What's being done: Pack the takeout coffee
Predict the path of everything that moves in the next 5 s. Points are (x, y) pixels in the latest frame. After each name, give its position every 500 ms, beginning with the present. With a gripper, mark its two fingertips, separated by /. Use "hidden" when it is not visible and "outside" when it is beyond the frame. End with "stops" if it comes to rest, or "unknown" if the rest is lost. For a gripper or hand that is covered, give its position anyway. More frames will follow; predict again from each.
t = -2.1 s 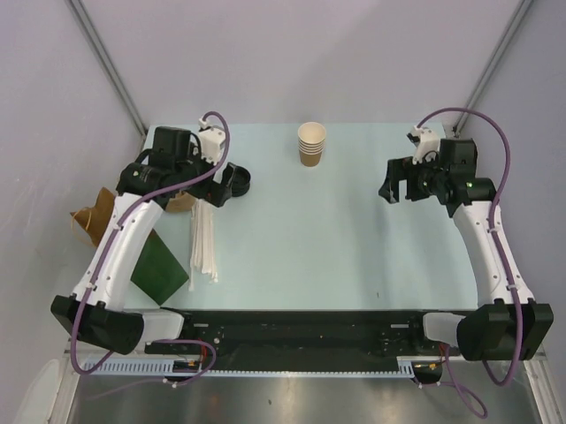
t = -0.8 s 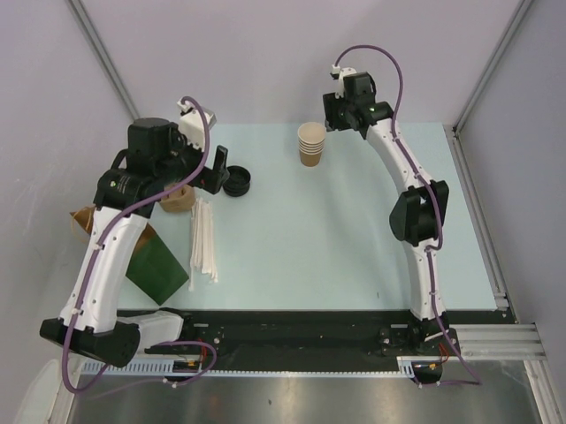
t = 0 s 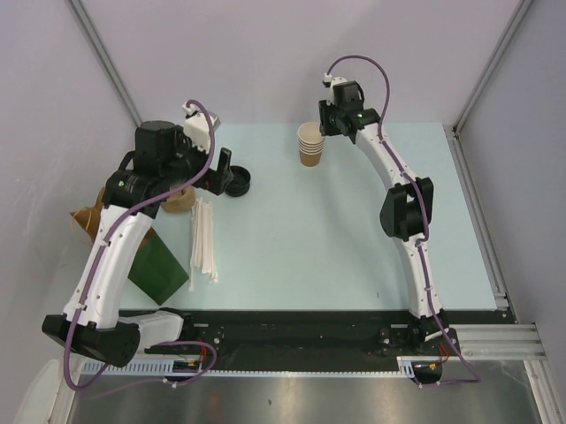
brown paper cup: (311, 139) (310, 139) (310, 138) (309, 137) (307, 138) (302, 151) (300, 154) (297, 156) stops
stack of paper cups: (311, 147) (310, 147) (310, 146) (309, 145) (307, 146) (302, 160) (299, 163) (296, 165) stops
robot's left gripper: (202, 160)/(232, 175) (203, 163)/(233, 177) (203, 163)/(233, 177) (203, 163)/(233, 177) (205, 163)/(235, 178) (229, 155)/(256, 163) (266, 156)/(284, 151) (282, 154)/(295, 146) (285, 153)/(297, 145) (281, 153)/(291, 146) (280, 153)/(289, 147)
robot's right gripper: (321, 130)/(328, 129) (323, 130)/(325, 129) (323, 130)/(323, 130) (324, 130)/(324, 130) (322, 128)/(322, 128) (315, 141)/(315, 141) (311, 143)/(311, 143) (310, 145)/(310, 145) stops

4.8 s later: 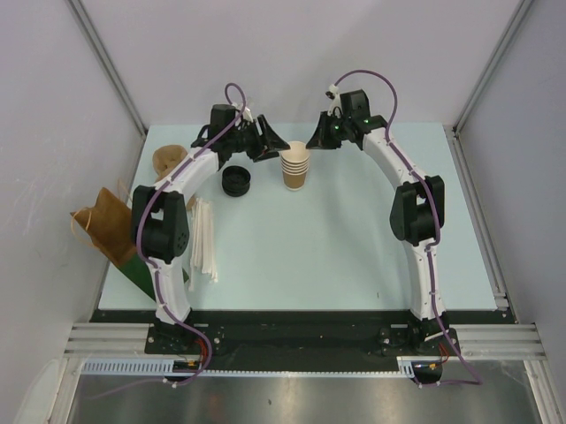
brown paper cup: (295, 159) (294, 159) (294, 158) (294, 158) (292, 159) (291, 158) (291, 155) (299, 138) (319, 129) (326, 191) (318, 234)
robot's left gripper: (279, 154)/(289, 147) (281, 152)/(288, 147) (279, 153)/(287, 147) (277, 155)/(284, 149) (279, 153)/(283, 149) (276, 157)/(286, 148) (278, 158)/(288, 151) (276, 141)/(291, 132) (257, 116)/(278, 116) (222, 124)/(249, 144) (232, 169)/(254, 188)
robot's right gripper: (307, 147)/(307, 147) (307, 147)/(307, 147) (307, 146)/(307, 146) (307, 146)/(307, 146) (305, 148)/(305, 148) (300, 147)/(300, 147) (303, 145)/(303, 145) (315, 125)/(315, 125) (339, 109)/(339, 109) (339, 180)/(339, 180) (327, 221)/(327, 221)

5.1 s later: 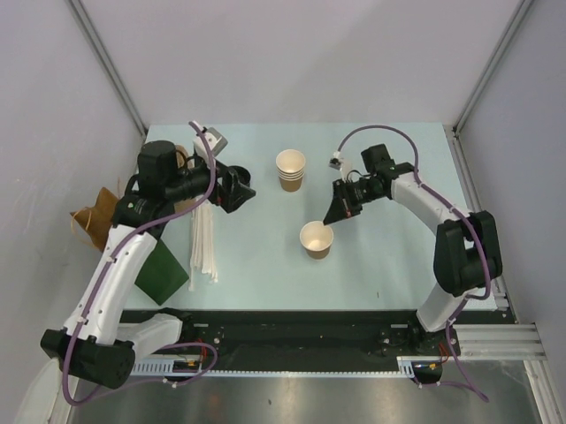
brown paper cup: (317, 240) (305, 249) (302, 252) stops
robot's left gripper: (233, 171)/(255, 191) (236, 177)/(256, 196) (235, 177)/(257, 196) (225, 150)/(249, 161) (230, 169)/(243, 174) (241, 174)/(250, 179) (244, 178)/(251, 182) (245, 180)/(249, 182) (247, 181)/(247, 181) (246, 173)/(246, 173) (242, 176)/(243, 177)
robot's right gripper: (324, 223)/(324, 223) (306, 235)/(306, 235) (307, 235)/(309, 233) (313, 202)/(324, 192) (328, 162)/(350, 146) (337, 159)/(358, 146) stops

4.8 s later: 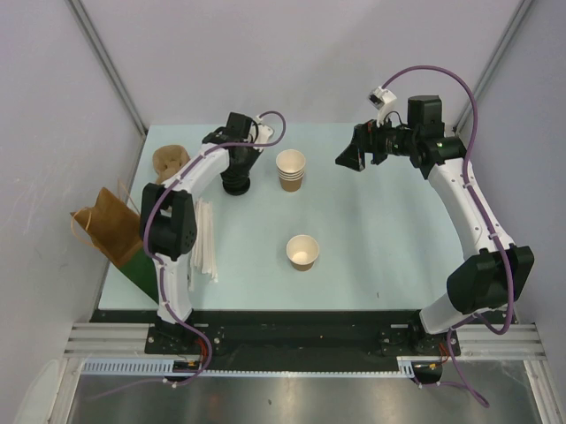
robot's left gripper: (245, 172)/(246, 172) (239, 175)/(242, 178) (235, 163)/(244, 170) (219, 157)/(227, 161) (222, 165)/(230, 168) (221, 166)/(228, 169) (223, 168)/(224, 168) (223, 167)/(223, 167) (217, 155)/(224, 159) (216, 160)/(224, 164) (219, 165)/(224, 167)

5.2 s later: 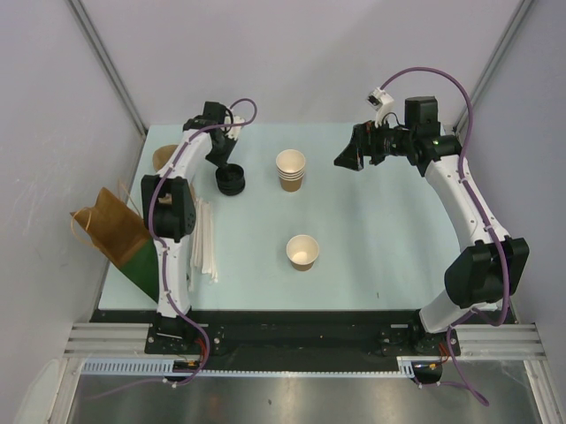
black cup lid: (230, 176) (231, 175) (233, 176) (233, 176) (232, 176) (232, 177) (231, 163) (260, 164) hidden hidden (288, 294)
robot's left gripper: (220, 166)/(223, 167) (222, 167)/(222, 167) (221, 161)/(221, 161) (218, 164)/(224, 166) (221, 169)/(223, 170) (222, 170)/(222, 170) (221, 157)/(221, 157) (251, 156)/(251, 156) (277, 207)/(277, 207) (283, 225)/(283, 225) (286, 229)/(286, 229)
robot's right gripper: (335, 161)/(353, 152) (336, 161)/(353, 153) (336, 161)/(353, 153) (336, 161)/(353, 153) (336, 162)/(353, 153) (336, 161)/(353, 153) (335, 160)/(353, 151) (335, 162)/(351, 144) (319, 218)/(320, 181) (300, 255)/(291, 232) (298, 250)/(292, 234)

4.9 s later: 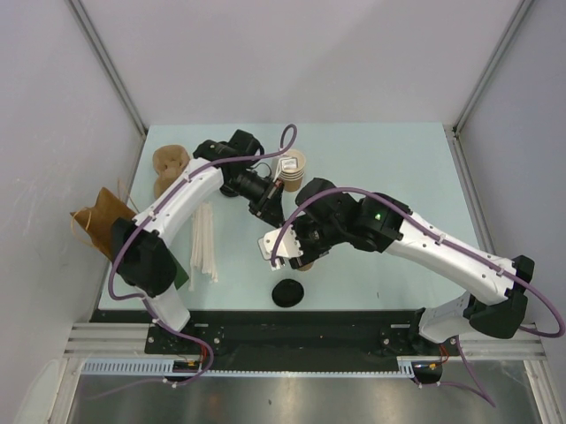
robot's left gripper: (286, 230)/(286, 230) (259, 237)/(265, 254) (281, 268)/(278, 283) (290, 285)/(287, 293) (291, 283)/(290, 289) (296, 276)/(294, 281) (294, 278)/(293, 283) (299, 272)/(297, 278) (296, 278)/(295, 285) (295, 282)/(293, 289) (293, 289)/(293, 289)
robot's right gripper: (298, 250)/(292, 234) (316, 235)/(317, 215) (344, 191)/(355, 180) stops

